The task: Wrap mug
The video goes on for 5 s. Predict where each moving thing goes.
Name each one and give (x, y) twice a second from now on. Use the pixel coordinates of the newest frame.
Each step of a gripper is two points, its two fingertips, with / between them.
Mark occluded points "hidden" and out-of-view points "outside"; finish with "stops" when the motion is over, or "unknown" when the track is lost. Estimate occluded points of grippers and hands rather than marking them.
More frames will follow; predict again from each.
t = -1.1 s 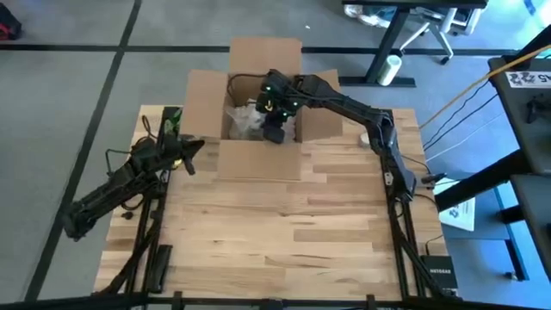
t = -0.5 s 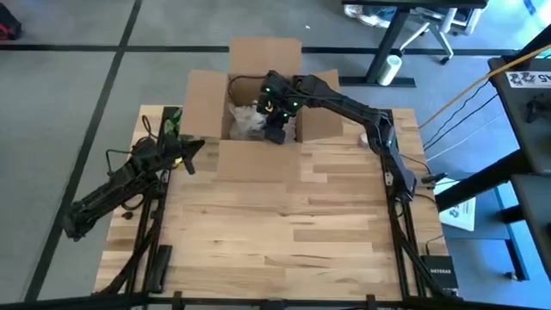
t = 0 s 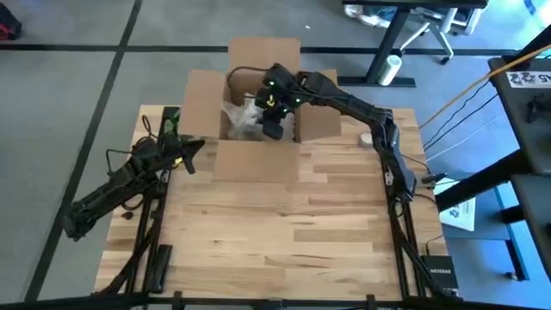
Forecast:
bubble-wrapped mug: (248, 119) (244, 111) (245, 116) (247, 116) (253, 123) (256, 129) stops
right gripper: (256, 122)/(250, 102) (253, 114)/(248, 95) (252, 119)/(247, 100) (255, 117)/(251, 99) (269, 111)/(265, 94) (295, 115)/(294, 98) (327, 127)/(329, 108) (346, 146)/(347, 136) (351, 160)/(351, 158) (350, 164)/(350, 162) (342, 173)/(342, 171)

